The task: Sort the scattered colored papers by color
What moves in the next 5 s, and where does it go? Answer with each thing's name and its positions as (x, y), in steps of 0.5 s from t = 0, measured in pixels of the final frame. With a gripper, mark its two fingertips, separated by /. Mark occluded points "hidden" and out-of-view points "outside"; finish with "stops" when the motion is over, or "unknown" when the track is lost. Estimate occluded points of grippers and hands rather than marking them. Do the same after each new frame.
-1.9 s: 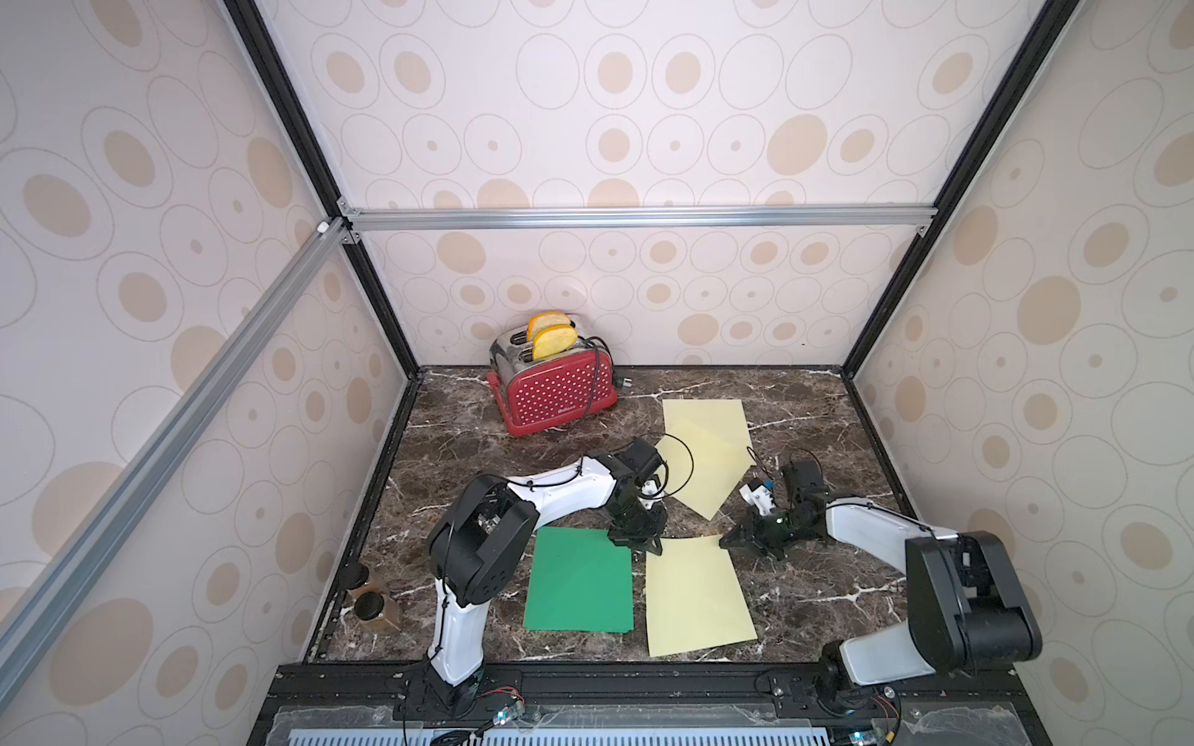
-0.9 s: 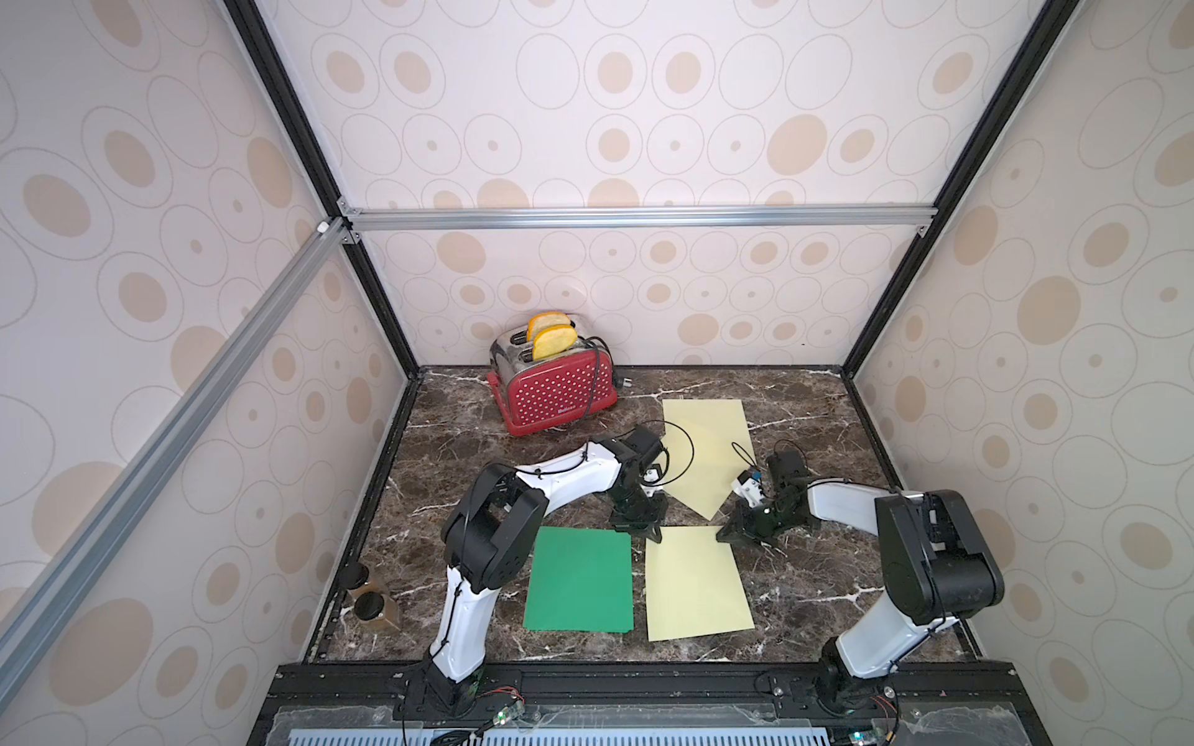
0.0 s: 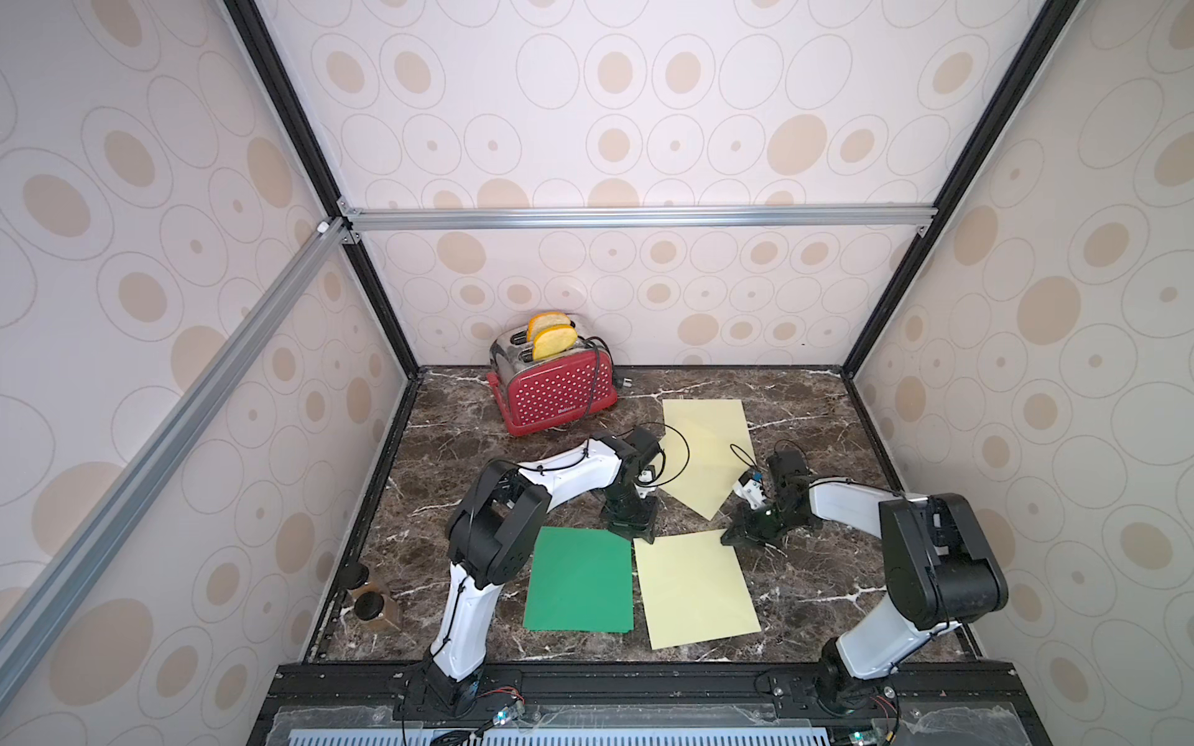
yellow paper sheet: (694, 587) (707, 587) (722, 580) stops
robot's left gripper: (635, 539)/(652, 541) (631, 525)/(648, 528) (633, 526)/(648, 528) (626, 495)/(644, 499) (628, 478)/(644, 478) (628, 471)/(646, 471) (645, 470)/(663, 466) (673, 468)/(683, 454) (666, 465)/(667, 447) (675, 465)/(679, 450) (678, 455)/(678, 455)
robot's right gripper: (724, 542)/(725, 542) (739, 543)/(740, 543) (750, 535)/(751, 535) (757, 510)/(759, 511) (738, 449)/(739, 449) (737, 458)/(738, 459) (736, 458)/(737, 459) (735, 458)/(736, 458) (736, 458)/(736, 458) (736, 458)/(737, 458) (732, 436)/(753, 444)

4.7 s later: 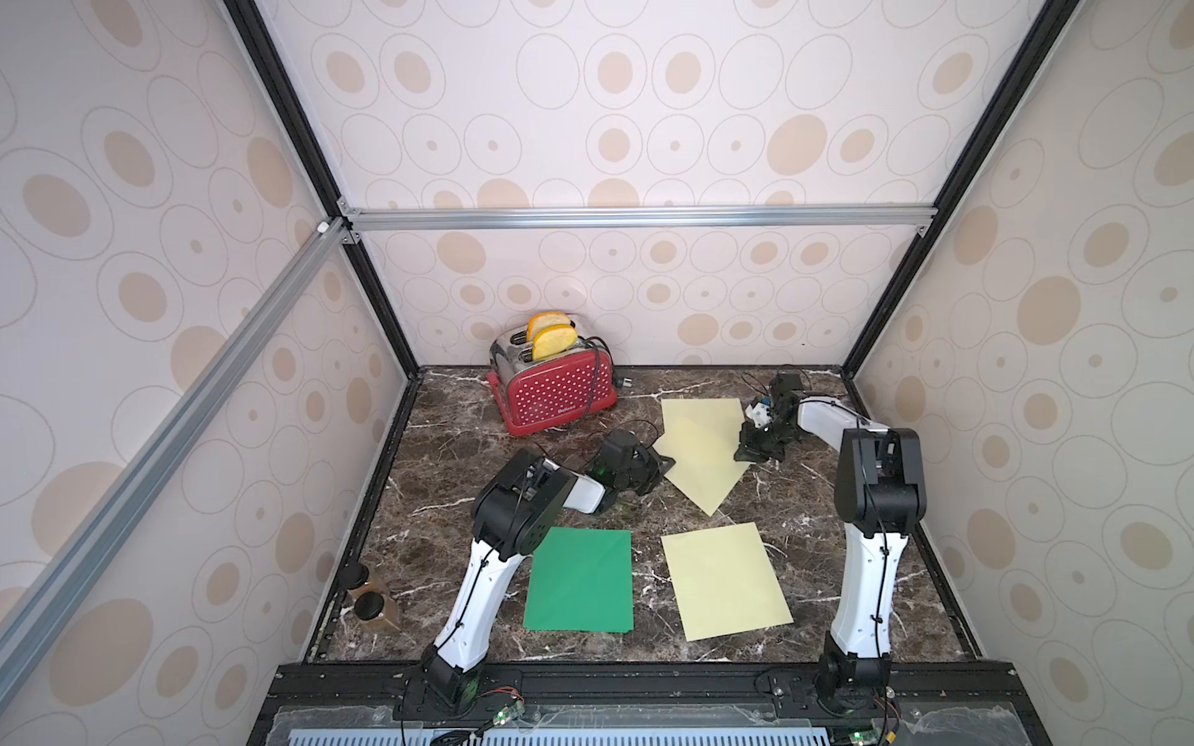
yellow paper sheet: (703, 459) (718, 461) (733, 463) (772, 510) (773, 570) (761, 573) (747, 577) stops
robot's left gripper: (674, 464)/(675, 462) (686, 442)/(687, 442) (743, 456)/(743, 456) (764, 495)/(764, 495) (753, 554)/(753, 554) (744, 559)/(744, 558) (720, 552)/(721, 552) stops
robot's right gripper: (736, 457)/(737, 458) (748, 403)/(773, 410) (773, 451)/(805, 460) (783, 463)/(820, 471) (780, 486)/(816, 493) (768, 513)/(800, 520) (768, 527)/(779, 530) (760, 523)/(769, 526) (757, 538)/(759, 539) stops

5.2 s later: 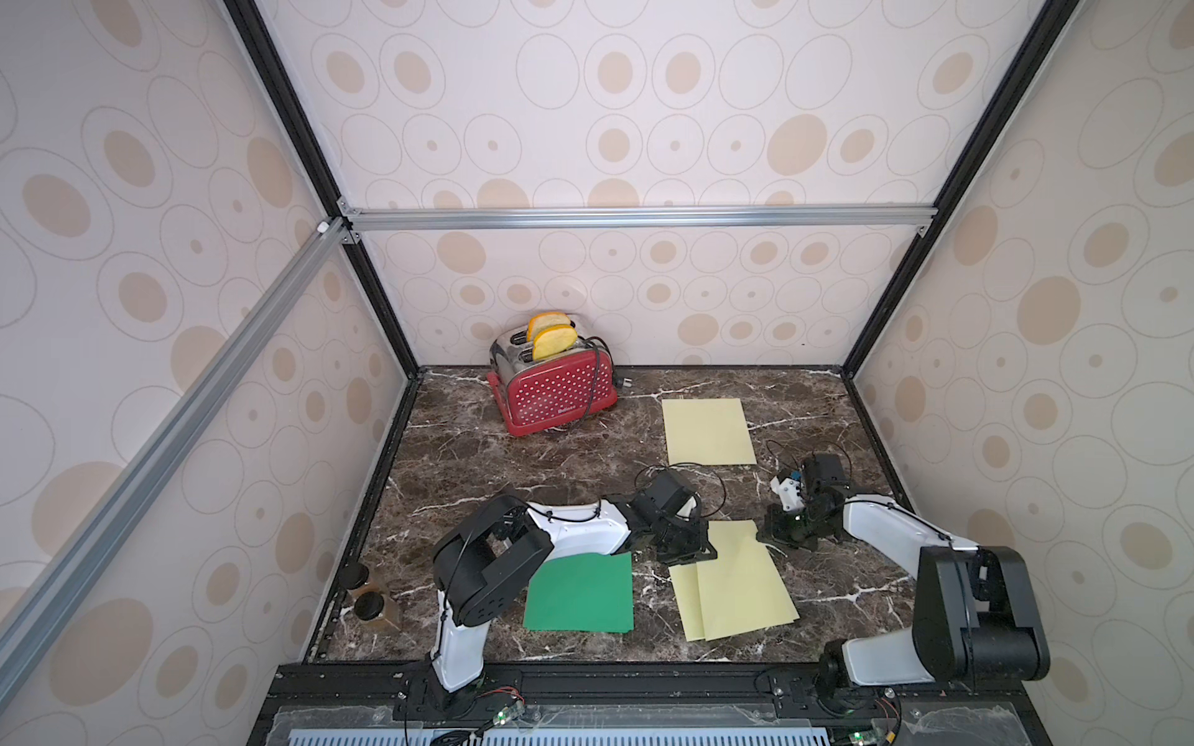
robot's left gripper: (714, 556)/(714, 555) (714, 556)/(714, 556) (716, 554)/(717, 554) (713, 553)/(714, 553) (711, 555)/(712, 555) (711, 552)/(711, 552) (700, 556)/(719, 551) (652, 528)/(676, 530) (710, 600)/(711, 600) (705, 646)/(705, 646) (689, 646)/(690, 646)

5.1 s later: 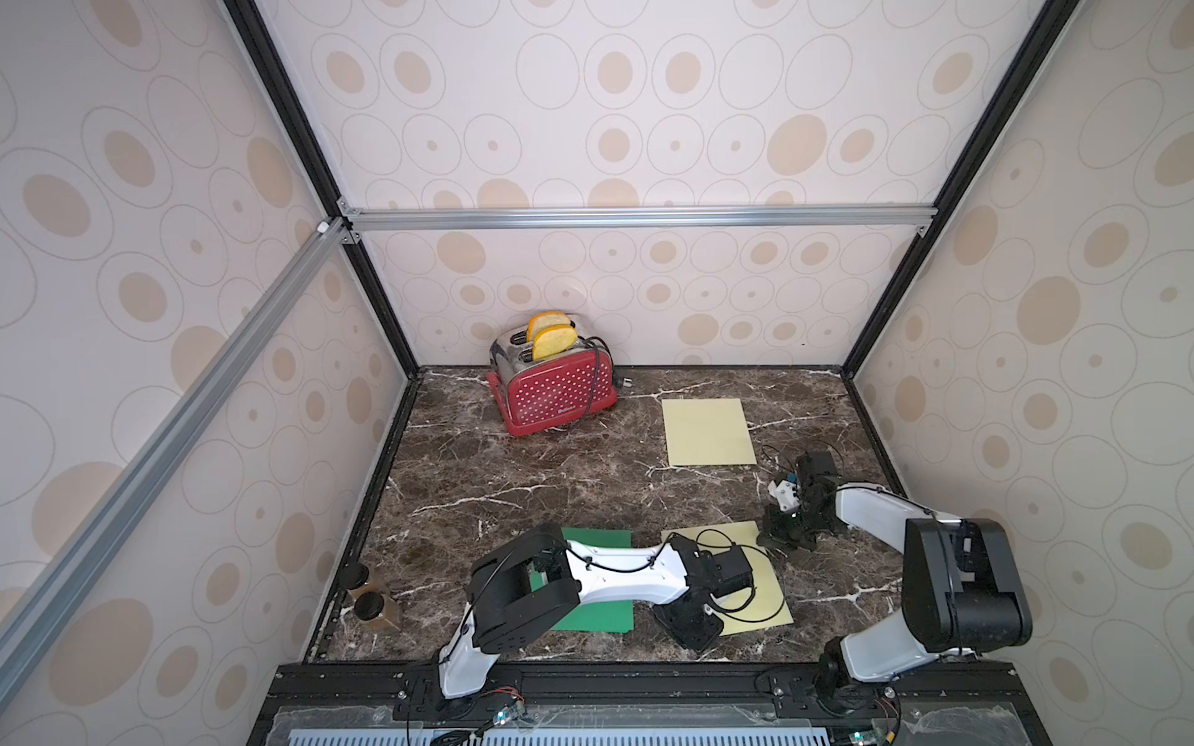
robot's left gripper: (690, 647)/(691, 647) (698, 653)/(699, 654) (691, 646)/(692, 647) (688, 644)/(688, 644) (684, 639)/(684, 639) (662, 615)/(662, 616) (695, 542)/(695, 542) (648, 453)/(663, 454) (650, 467)/(663, 467) (657, 459)/(672, 458) (672, 450)/(686, 446)
robot's right gripper: (760, 542)/(761, 542) (760, 542)/(761, 542) (760, 541)/(761, 542) (758, 539)/(762, 541) (758, 538)/(763, 539) (762, 533)/(766, 534) (762, 474)/(767, 476) (747, 410)/(749, 410) stops

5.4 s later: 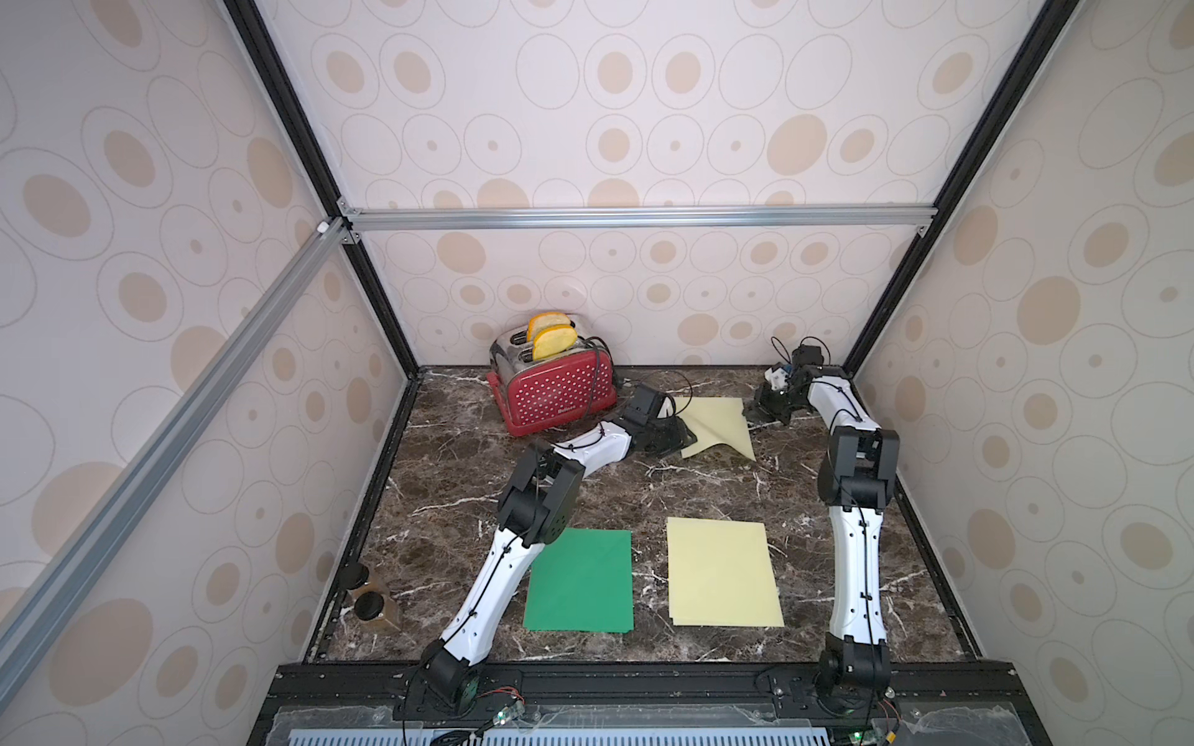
yellow paper sheet: (711, 423) (709, 423) (708, 422) (708, 421) (710, 417) (711, 415) (712, 412) (713, 410) (711, 409) (707, 397) (707, 397)
robot's left gripper: (683, 446)/(697, 440) (669, 434)/(685, 430) (648, 433)/(665, 431) (667, 439)/(684, 435) (692, 434)/(704, 423) (686, 415)/(697, 404) (678, 423)/(690, 412) (682, 417)/(690, 401) (700, 426)/(703, 407) (684, 427)/(693, 412) (681, 430)/(693, 419)

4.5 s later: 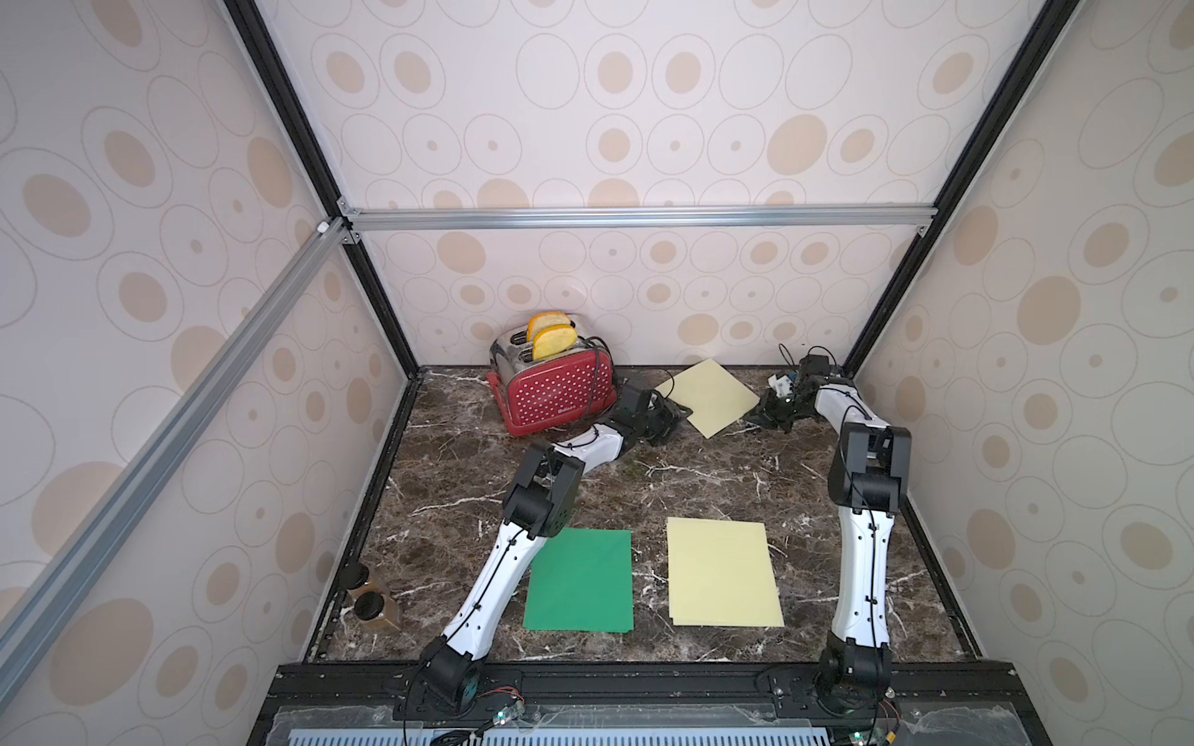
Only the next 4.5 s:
yellow paper sheet: (707, 397) (707, 397) (707, 397) (712, 406) (718, 417) stops
robot's left gripper: (684, 427)/(693, 412) (681, 430)/(693, 419) (678, 435)/(691, 425) (676, 436)/(690, 426) (685, 446)/(702, 437) (700, 442)/(716, 431) (700, 426)/(715, 413) (687, 424)/(703, 414) (700, 432)/(716, 421) (708, 464)/(725, 451)
robot's right gripper: (744, 418)/(746, 419) (747, 410)/(748, 412) (741, 389)/(742, 390) (748, 408)/(748, 408) (750, 435)/(751, 436) stops

